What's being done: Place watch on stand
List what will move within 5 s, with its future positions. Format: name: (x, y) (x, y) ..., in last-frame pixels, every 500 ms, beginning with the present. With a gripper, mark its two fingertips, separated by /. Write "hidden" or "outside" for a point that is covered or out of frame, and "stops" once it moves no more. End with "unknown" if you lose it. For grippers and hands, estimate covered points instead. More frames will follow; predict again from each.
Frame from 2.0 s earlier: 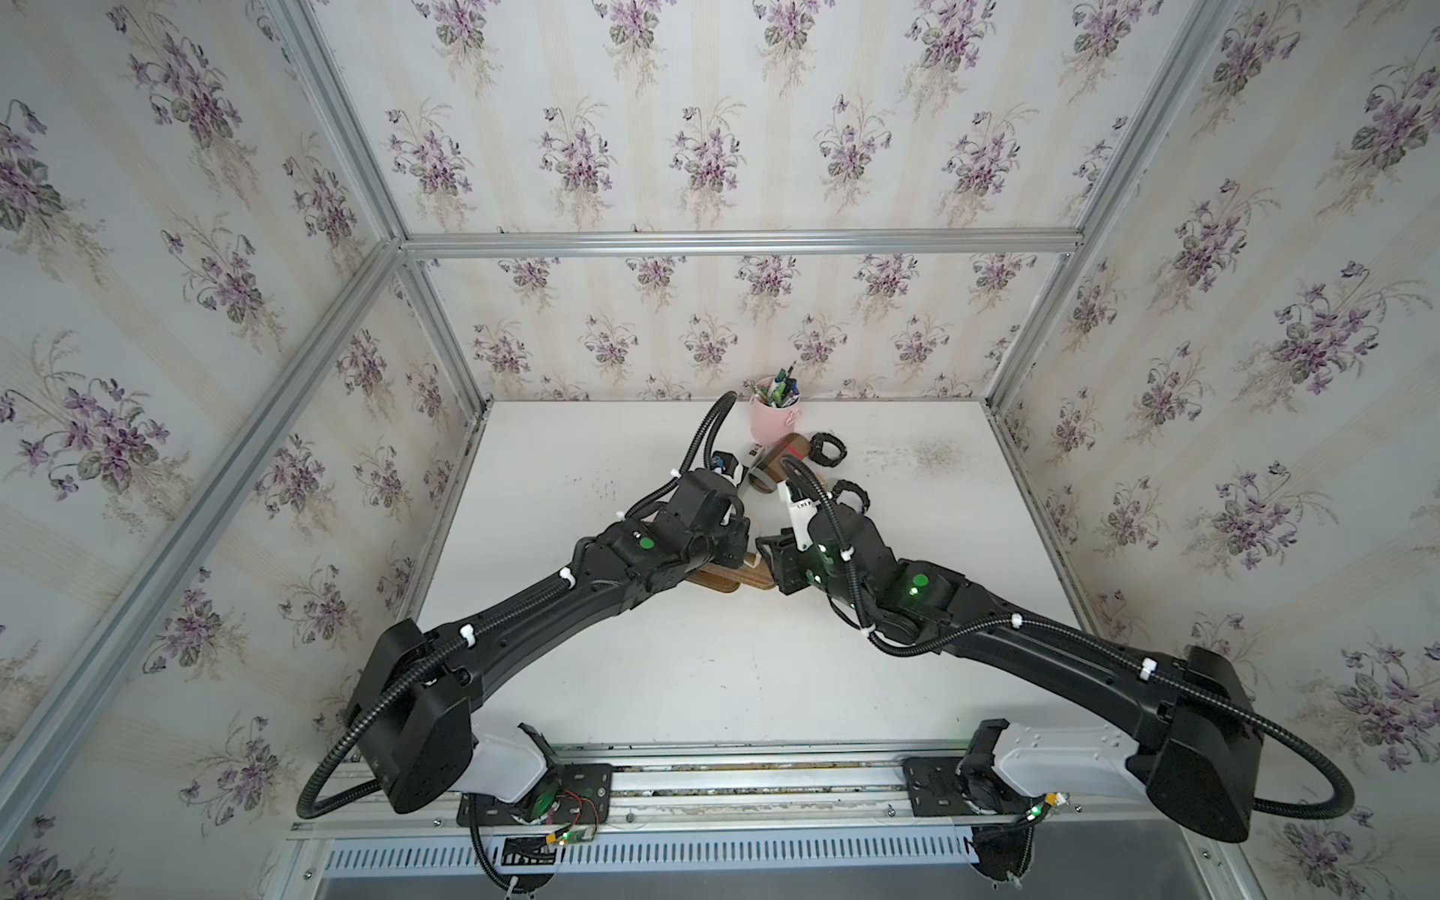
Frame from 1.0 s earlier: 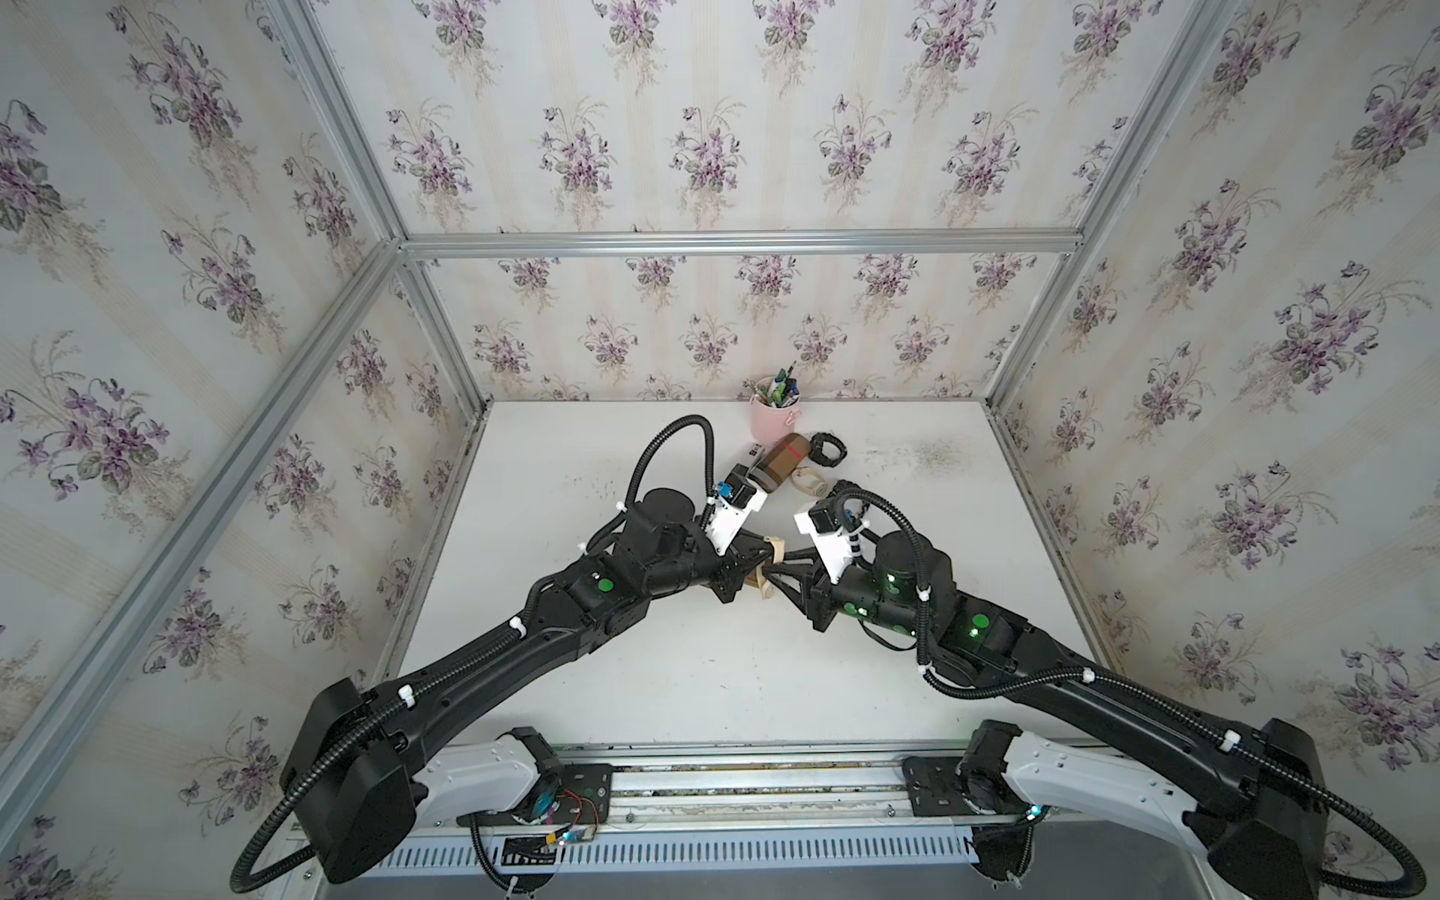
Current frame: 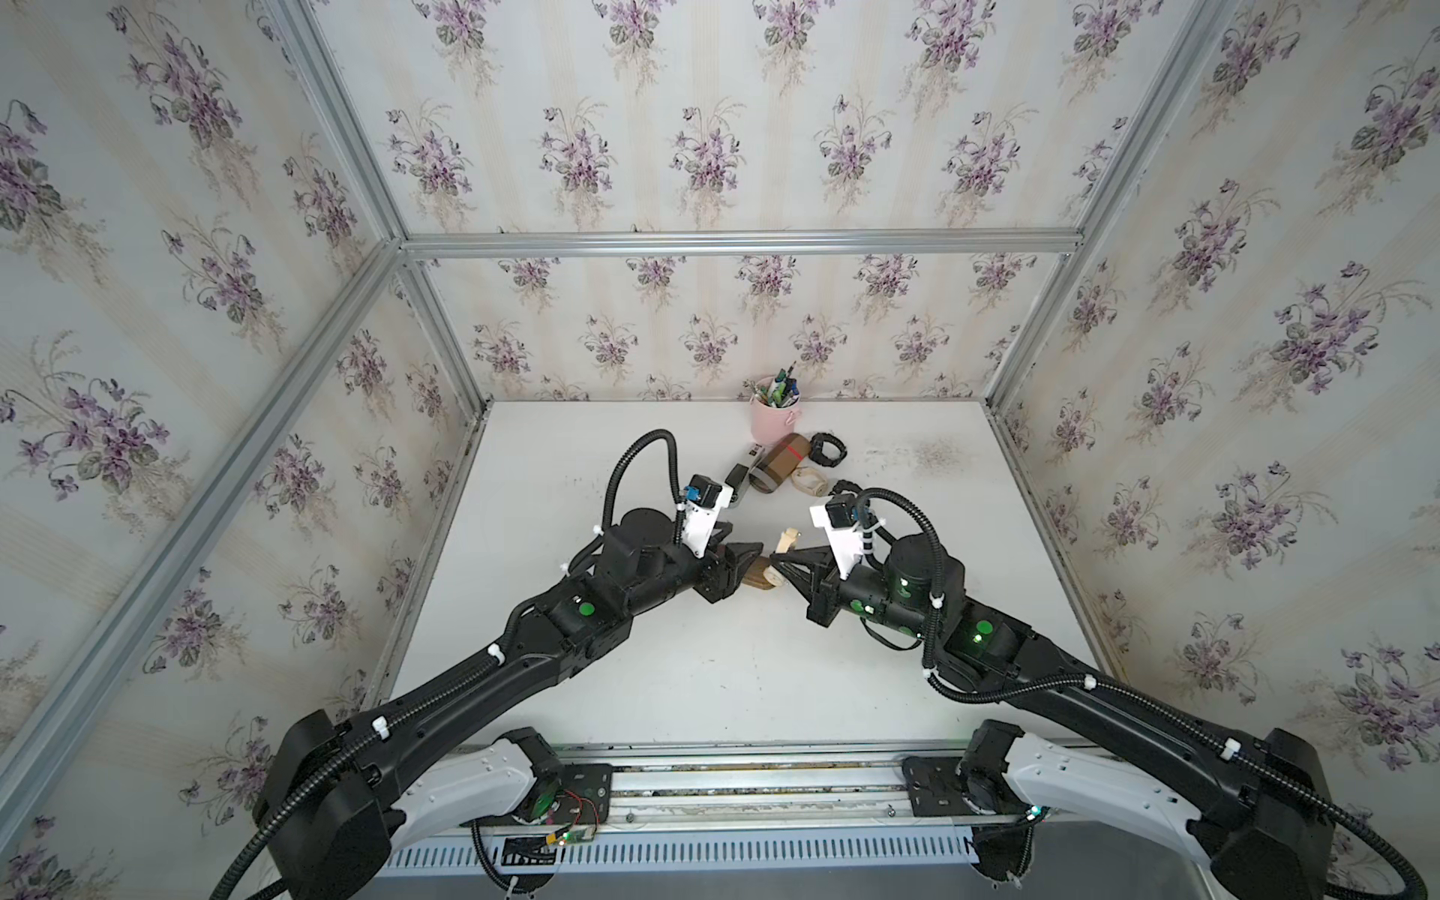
beige watch: (778, 556) (799, 535) (789, 536) (778, 542) (775, 542) (772, 542) (772, 542) (769, 542) (755, 540) (711, 519) hidden
robot's left gripper: (733, 529)/(761, 548) (708, 544)/(751, 564) (757, 552)/(787, 584) (765, 550)/(789, 575) (767, 551)/(784, 568) (764, 550)/(781, 566) (760, 549)/(782, 570) (762, 549)/(778, 564) (759, 545)/(776, 559) (705, 530)/(723, 541) (613, 515)/(633, 517)
robot's right gripper: (772, 558)/(773, 557) (786, 537)/(786, 537) (775, 535)/(776, 535) (768, 539)/(769, 539) (764, 539)/(764, 539) (763, 541)/(764, 541) (764, 539)/(765, 540) (765, 538)/(766, 539) (766, 534)/(774, 536) (798, 525)/(828, 531) (794, 566)/(828, 570)

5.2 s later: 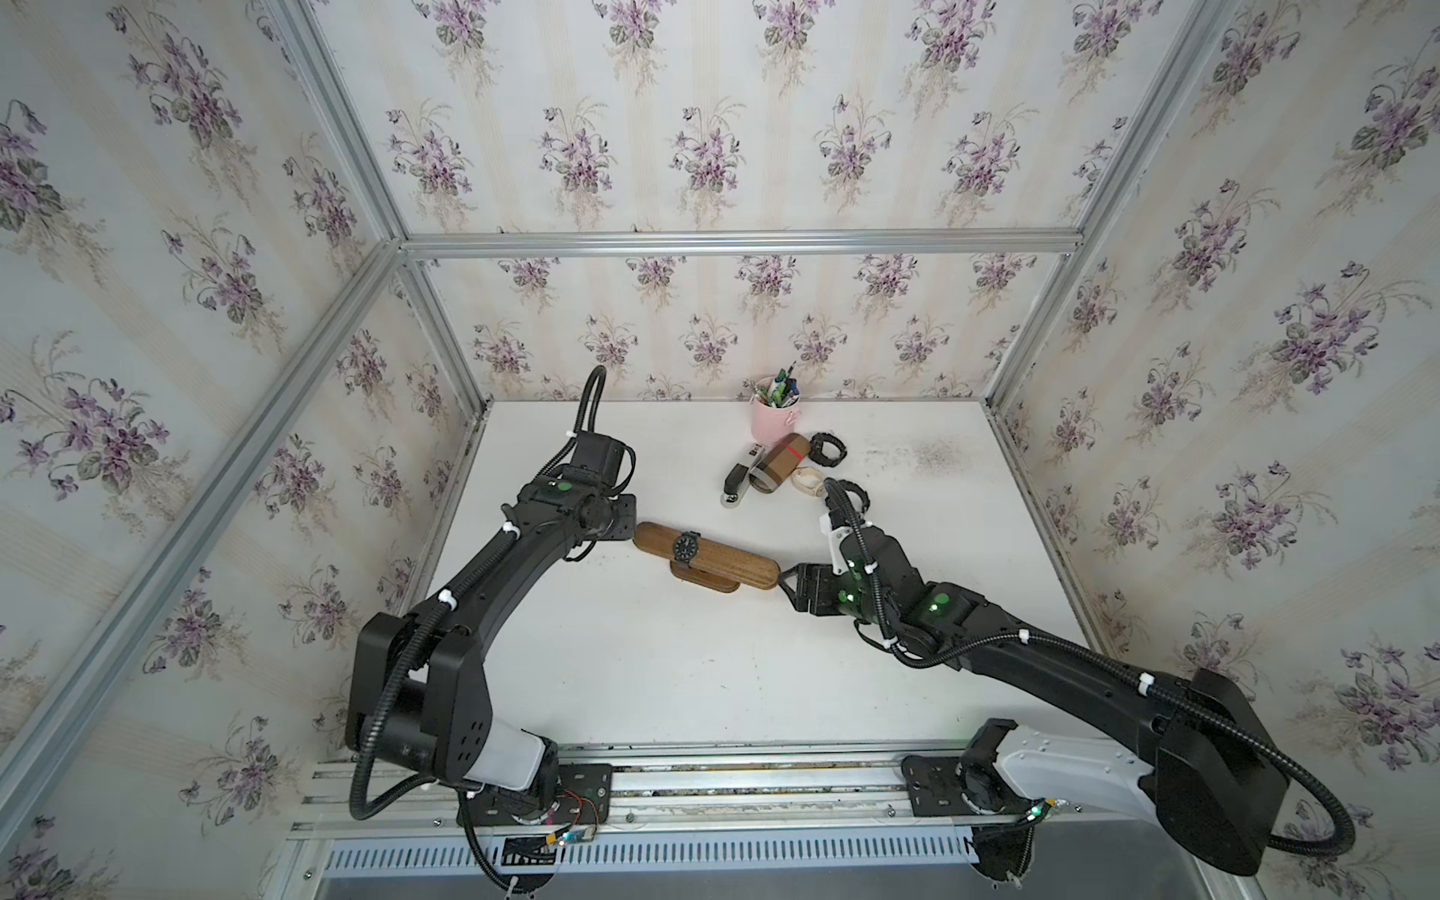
robot's left gripper: (604, 521)/(624, 521) (619, 529)/(637, 528) (627, 529)/(646, 528) (634, 529)/(652, 528) (645, 536)/(663, 536) (660, 540)/(678, 542) (674, 539)/(691, 541) (670, 538)/(695, 540) (676, 535)/(692, 537) (685, 522)/(700, 524) (691, 518)/(706, 520)
robot's right gripper: (780, 579)/(816, 579) (756, 599)/(798, 592) (749, 602)/(792, 593) (746, 606)/(789, 594) (759, 589)/(793, 582) (768, 585)/(800, 578) (768, 579)/(796, 571) stops

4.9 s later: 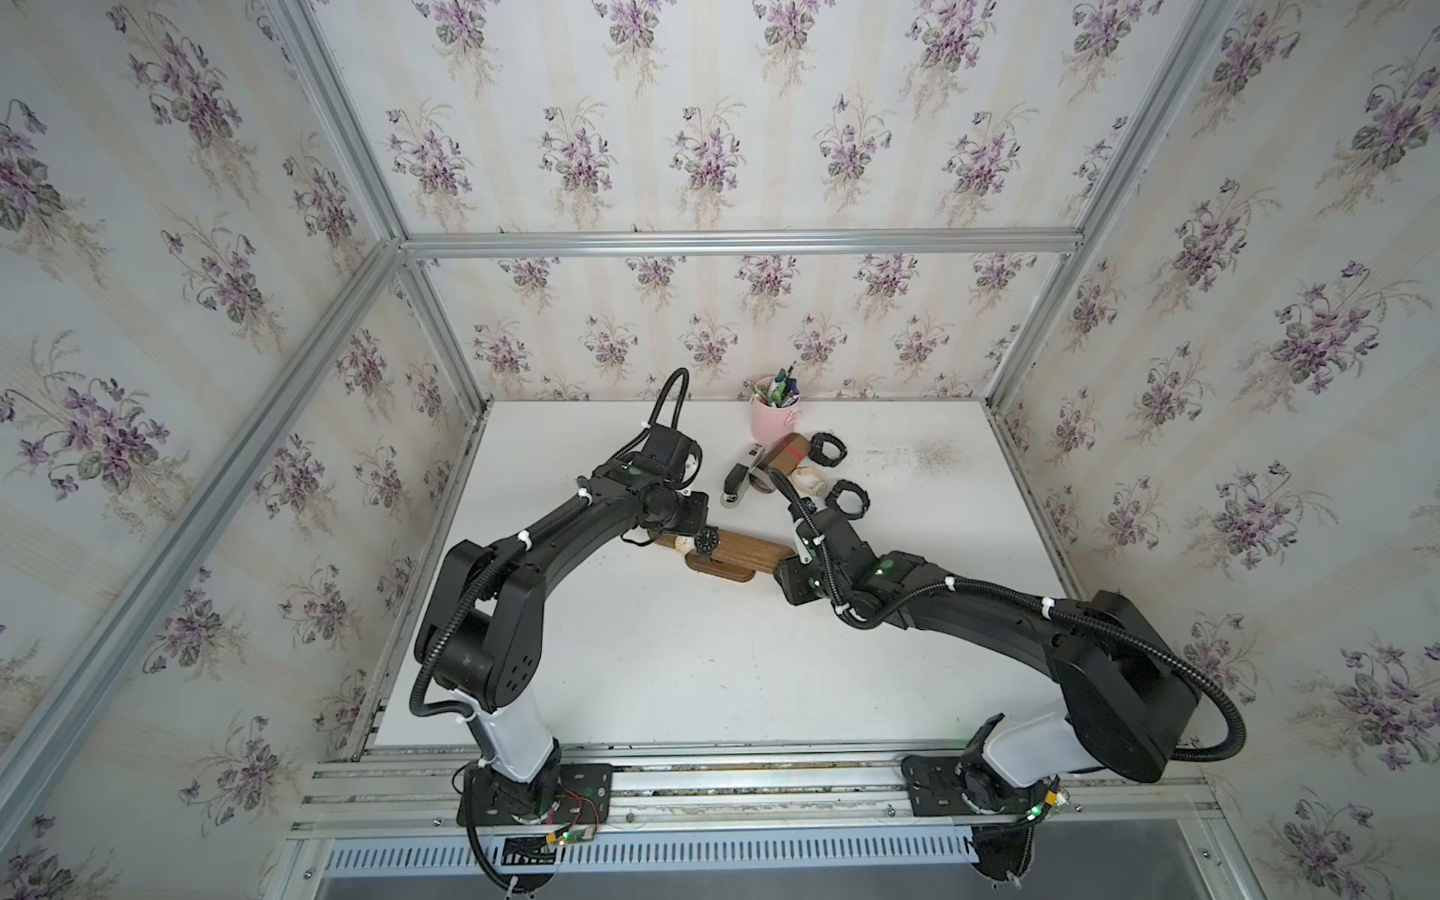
robot's left gripper: (691, 521)/(705, 523) (644, 521)/(670, 522) (565, 550)/(606, 536) (556, 555)/(598, 536) (558, 557)/(600, 539) (560, 556)/(600, 538) (604, 546)/(638, 533) (691, 535)/(725, 533) (714, 531)/(741, 531) (724, 536)/(737, 536) (728, 539)/(732, 539)
robot's right gripper: (775, 574)/(798, 568) (800, 547)/(834, 544) (825, 478)/(847, 480) (811, 465)/(829, 465) (816, 483)/(833, 482) (822, 486)/(829, 486) (826, 483)/(830, 483) (783, 502)/(787, 501) (759, 532)/(764, 530) (749, 540)/(753, 538) (747, 538)/(752, 536)

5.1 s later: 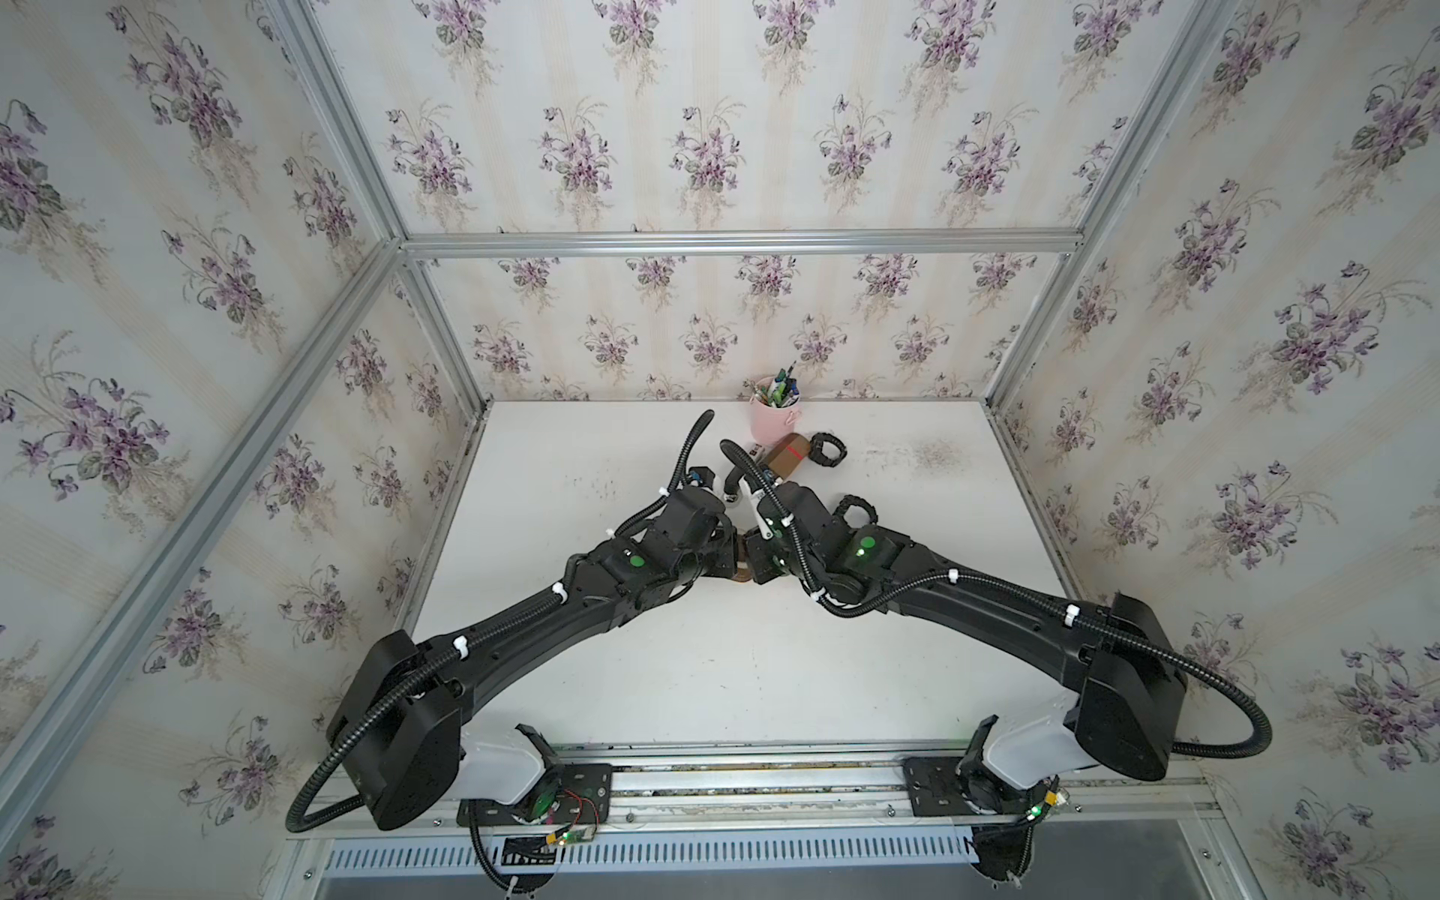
pinkish beige watch: hidden (747, 567) (750, 567) (751, 569) (748, 574) (752, 567) (752, 565) (765, 554) (788, 534) (789, 537) (773, 544)
robot's left gripper: (727, 540)/(731, 540) (733, 533)/(736, 534) (737, 533)/(740, 535) (750, 543)/(752, 546) (758, 544)/(760, 547) (762, 538)/(765, 541) (762, 538)/(766, 543) (733, 514)/(761, 538) (687, 517)/(723, 530) (732, 548)/(761, 576) (756, 548)/(782, 579)
robot's right gripper: (745, 539)/(754, 535) (760, 541)/(778, 534) (773, 543)/(786, 536) (764, 553)/(770, 547) (754, 567)/(759, 561) (748, 566)/(756, 557) (750, 559)/(752, 557) (759, 552)/(759, 551) (780, 534)/(781, 533) (779, 533)/(780, 533) (765, 537)/(766, 537)

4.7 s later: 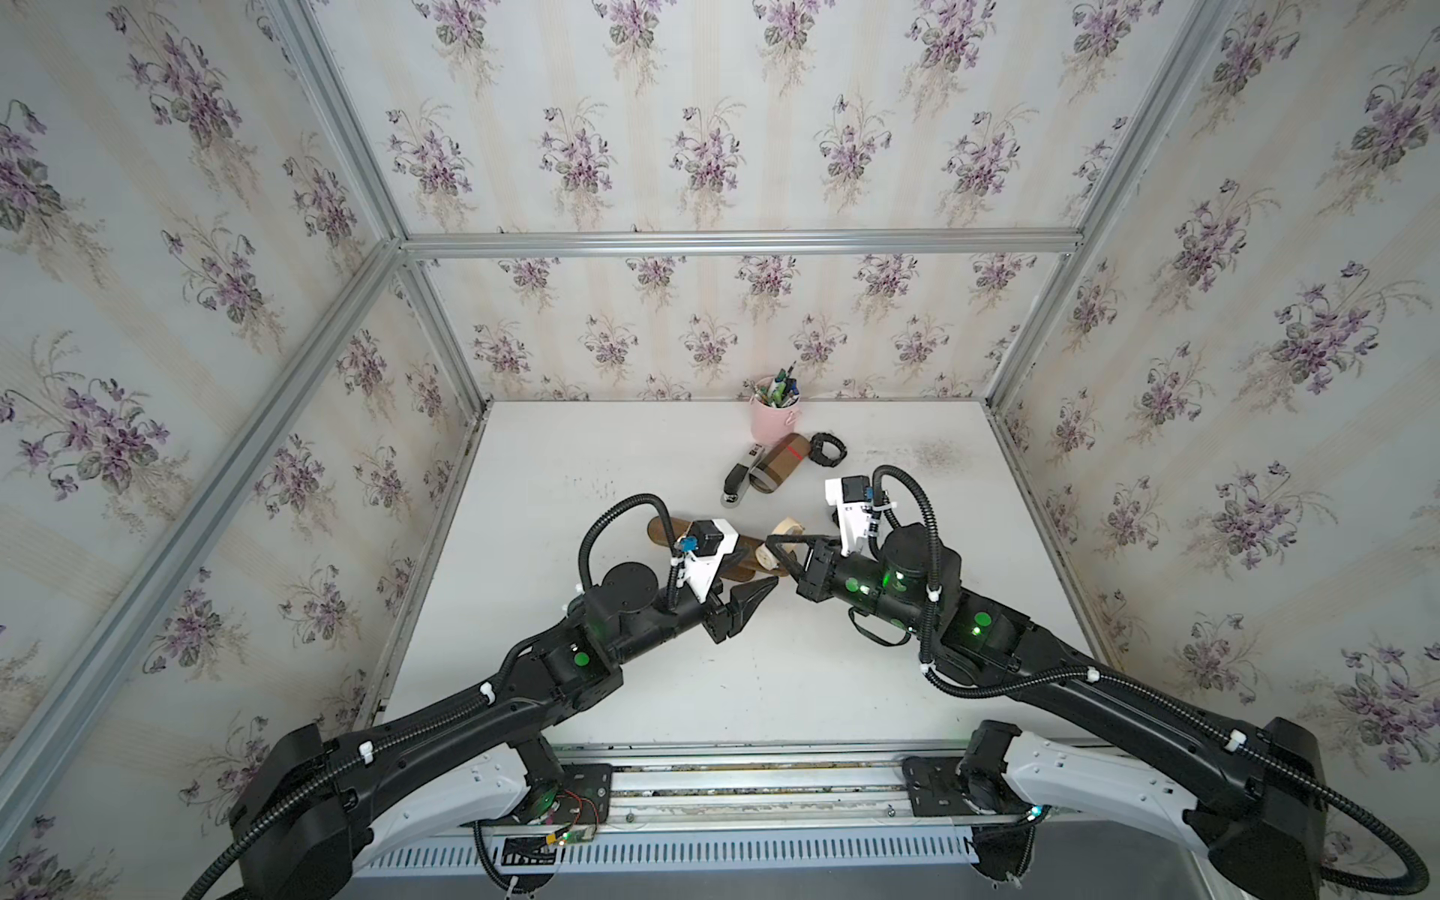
robot's left gripper: (751, 550)/(776, 579) (756, 547)/(782, 579) (762, 551)/(781, 575) (762, 552)/(781, 574) (765, 554)/(777, 569) (761, 550)/(779, 570) (759, 548)/(781, 572) (759, 548)/(778, 569) (761, 551)/(775, 566) (757, 551)/(771, 565) (715, 535)/(731, 544)
robot's right gripper: (768, 540)/(769, 540) (760, 541)/(761, 541) (756, 544)/(757, 544) (757, 545)/(757, 545) (756, 547)/(757, 547) (759, 544)/(760, 544) (762, 543)/(762, 543) (757, 548)/(757, 548) (757, 547)/(758, 547) (758, 546)/(762, 546) (798, 537)/(815, 536)

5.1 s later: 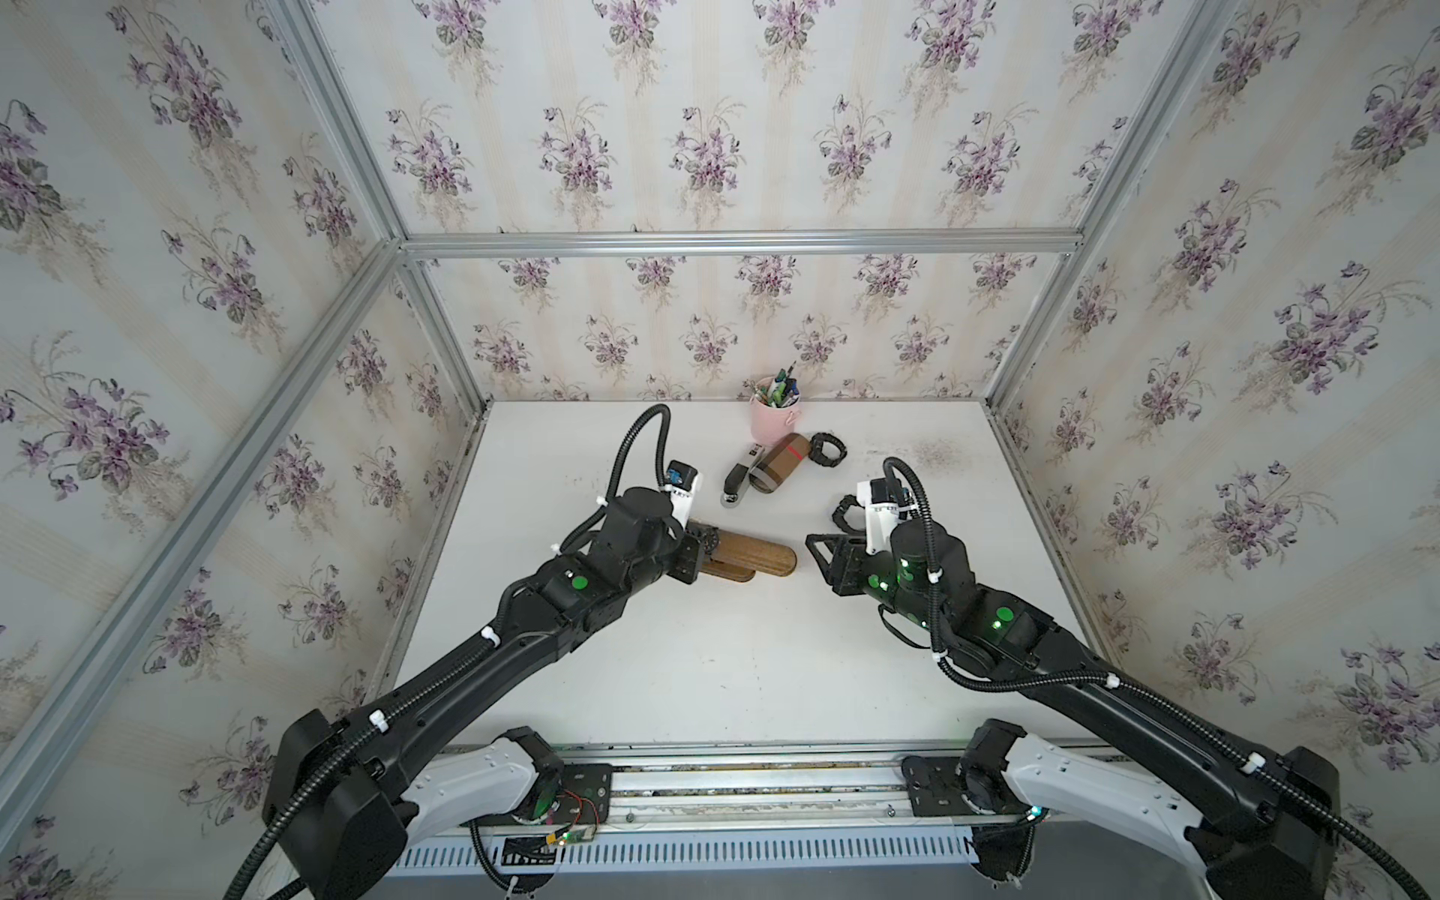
robot's left gripper: (693, 523)/(709, 529) (618, 506)/(635, 507) (630, 512)/(646, 513) (643, 513)/(659, 515) (648, 518)/(664, 520) (654, 522)/(670, 525) (659, 526)/(675, 529) (661, 528)/(678, 532) (666, 530)/(686, 534) (672, 529)/(692, 533) (679, 525)/(696, 528)
robot's right gripper: (807, 539)/(824, 539) (808, 567)/(826, 568) (792, 584)/(820, 585) (786, 588)/(815, 589) (783, 586)/(812, 586) (776, 586)/(808, 583) (773, 583)/(796, 579) (774, 575)/(798, 571) (783, 570)/(810, 568) stops

